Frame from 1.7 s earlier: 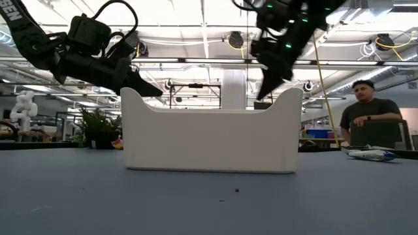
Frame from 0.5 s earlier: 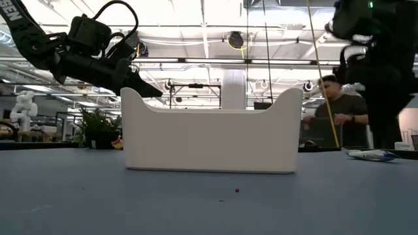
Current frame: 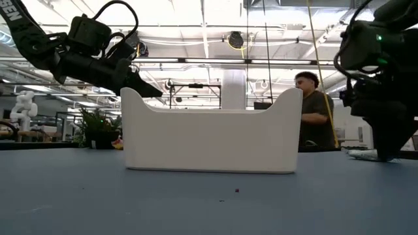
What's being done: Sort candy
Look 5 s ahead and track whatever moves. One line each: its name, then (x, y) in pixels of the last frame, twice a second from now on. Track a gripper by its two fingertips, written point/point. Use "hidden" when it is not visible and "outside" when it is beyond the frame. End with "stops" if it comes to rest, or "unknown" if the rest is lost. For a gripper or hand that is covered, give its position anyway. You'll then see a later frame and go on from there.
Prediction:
white and blue candy bar: (372, 155) (343, 133) hidden hidden hidden hidden hidden hidden hidden hidden hidden
robot's right gripper: (385, 159)/(392, 157) (378, 153)/(379, 153) (287, 100)/(287, 100) (241, 98)/(241, 98) (226, 124)/(226, 124) (234, 129)/(237, 130) (237, 82)/(237, 82) (296, 96)/(296, 96) (395, 98)/(395, 98) outside outside

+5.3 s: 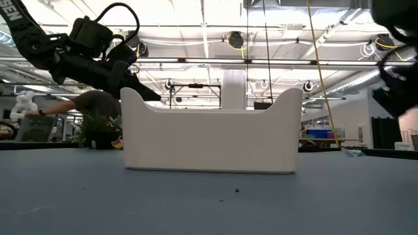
pale green wrapped candy: hidden (271, 53) (253, 88) hidden hidden hidden hidden hidden hidden hidden hidden
robot's left gripper: (159, 98)/(159, 97) (159, 98)/(159, 98) (159, 98)/(160, 97) (160, 97)/(160, 96) (146, 75)/(146, 75) (26, 92)/(25, 91) outside outside outside outside outside
robot's right gripper: outside (323, 76)/(323, 79) (245, 94)/(245, 95) (236, 109)/(237, 115) (250, 78)/(249, 81) (265, 92)/(265, 92) (275, 87)/(275, 87) stops

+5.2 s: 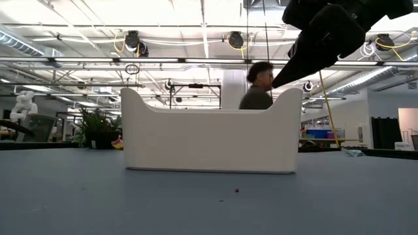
robot's left gripper: outside outside outside (96, 107)/(96, 107) (178, 102)/(178, 102) (194, 123)/(194, 123) (206, 116)/(207, 115) (194, 65)/(194, 64) (170, 63)/(170, 63) (167, 71)/(167, 71) (153, 85)/(153, 85)
robot's right gripper: (273, 85)/(273, 85) (273, 85)/(273, 85) (273, 85)/(273, 85) (275, 84)/(275, 84) (275, 85)/(275, 85) (275, 85)/(275, 85) (290, 95)/(290, 95) (411, 127)/(411, 128) outside outside outside

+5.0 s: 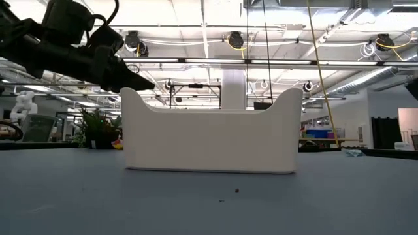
candy bar with blue ends: hidden (345, 118) (270, 103) hidden hidden hidden hidden hidden hidden hidden hidden
teal candy in clear wrapper: (354, 153) (354, 153) (354, 153) (354, 153) (354, 153) (354, 153) (354, 153) (354, 153) (336, 142) (297, 113) (256, 84)
robot's left gripper: (154, 86)/(154, 85) (147, 89)/(147, 89) (147, 89)/(147, 89) (147, 89)/(147, 89) (147, 90)/(147, 90) (146, 93)/(146, 92) (146, 92)/(146, 92) (146, 92)/(146, 92) (146, 92)/(146, 92) (148, 94)/(148, 93) (151, 93)/(151, 92)
robot's right gripper: outside (345, 117)/(344, 117) (237, 74)/(238, 75) (221, 110)/(222, 110) (218, 125)/(222, 125) (258, 104)/(259, 104) (335, 139)/(338, 138) (348, 154)/(359, 149) (344, 144)/(344, 144) (288, 100)/(288, 100) (267, 80)/(267, 80)

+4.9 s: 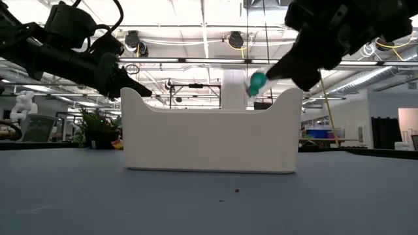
teal candy in clear wrapper: (259, 82) (238, 96) hidden hidden hidden hidden hidden hidden hidden hidden hidden
yellow and red candy packet: (122, 144) (122, 144) (122, 144) (122, 144) (122, 144) (122, 144) (122, 144) (123, 144) (124, 144) hidden (175, 98)
robot's left gripper: (151, 93)/(151, 92) (151, 93)/(151, 92) (155, 94)/(155, 93) (152, 97)/(152, 97) (144, 123)/(144, 123) (133, 128)/(135, 133) (125, 138)/(129, 143) (124, 146)/(128, 152) (128, 146)/(128, 147) (136, 129)/(136, 129) (174, 94)/(174, 94)
robot's right gripper: (269, 73)/(269, 73) (251, 88)/(251, 89) (258, 70)/(254, 77) (282, 70)/(282, 71) (280, 82)/(280, 82) (276, 88)/(276, 88) (274, 83)/(274, 83) stops

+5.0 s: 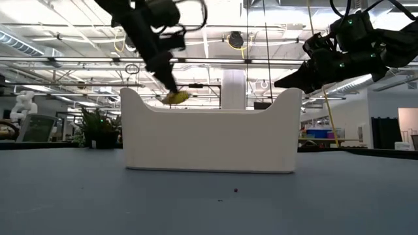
yellow and red candy packet: (175, 98) hidden hidden hidden hidden (204, 104) hidden hidden hidden hidden hidden
robot's left gripper: (174, 94)/(174, 94) (203, 106)/(203, 106) (207, 116)/(207, 116) (211, 107)/(212, 106) (211, 132)/(211, 132) (214, 95)/(214, 95) (207, 102)/(208, 101) (184, 88)/(184, 88) (152, 59)/(152, 59) (124, 62)/(124, 61) (113, 66)/(113, 66)
robot's right gripper: (274, 84)/(274, 84) (274, 84)/(274, 84) (274, 84)/(274, 84) (275, 85)/(275, 85) (275, 86)/(275, 86) (275, 86)/(275, 86) (275, 86)/(275, 86) (276, 86)/(276, 86) (297, 87)/(297, 87) (308, 81)/(308, 81) (315, 79)/(315, 79)

